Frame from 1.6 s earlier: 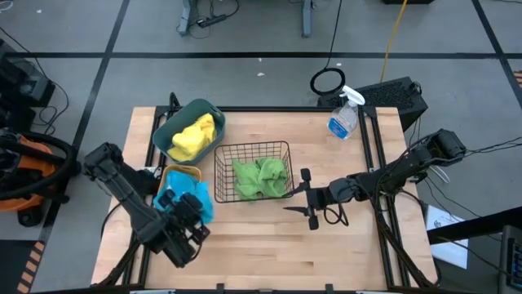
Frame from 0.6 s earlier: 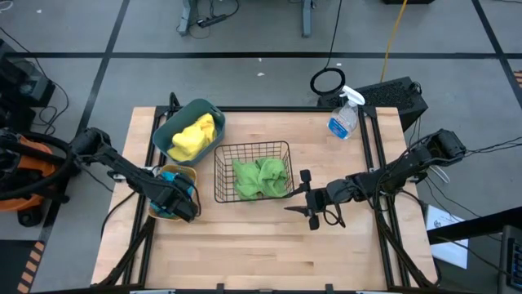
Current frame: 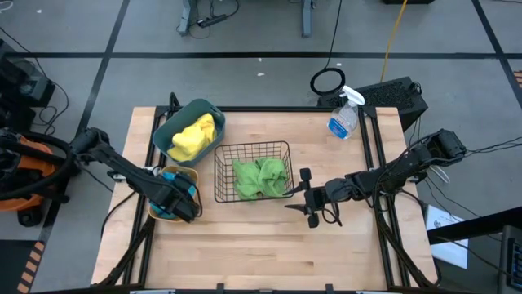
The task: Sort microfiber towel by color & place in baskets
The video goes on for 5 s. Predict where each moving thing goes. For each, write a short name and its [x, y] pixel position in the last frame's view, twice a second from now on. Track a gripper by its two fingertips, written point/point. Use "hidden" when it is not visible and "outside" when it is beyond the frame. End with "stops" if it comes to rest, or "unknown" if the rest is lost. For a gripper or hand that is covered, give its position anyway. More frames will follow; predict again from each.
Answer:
blue microfiber towel: [173, 194] [174, 193] [176, 192] [183, 195] [184, 197] stops
robot's left gripper: [174, 190]/[184, 200] [174, 196]/[180, 202] [180, 200]/[181, 201] [189, 201]/[190, 201] [186, 199]/[189, 201] [176, 198]/[185, 205] [183, 194]/[189, 200] [184, 197]/[186, 198] [192, 187]/[196, 191] [238, 171]/[239, 173] [244, 169]/[244, 169]
robot's right gripper: [284, 205]/[283, 195] [285, 206]/[284, 195] [286, 206]/[284, 196] [286, 206]/[284, 196] [294, 204]/[292, 194] [296, 206]/[294, 196] [296, 206]/[294, 196] [296, 206]/[294, 196] [296, 205]/[294, 195] [299, 181]/[299, 180] [307, 170]/[307, 170]

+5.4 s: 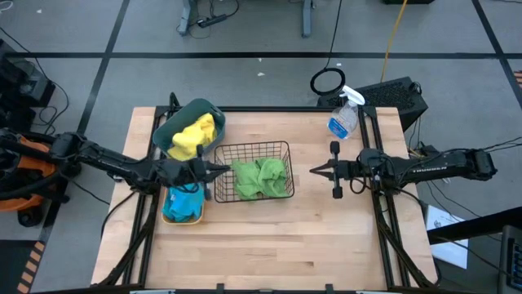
robot's left gripper: [232, 168]/[232, 169] [219, 168]/[219, 168] [217, 174]/[217, 174] [213, 176]/[213, 176] [207, 173]/[207, 173] stops
robot's right gripper: [309, 171]/[309, 170] [311, 173]/[311, 173] [313, 175]/[313, 175] [316, 174]/[316, 174] [320, 174]/[320, 174] [324, 170]/[324, 170] [327, 168]/[327, 168] [327, 170]/[327, 170] [327, 173]/[327, 173] stops

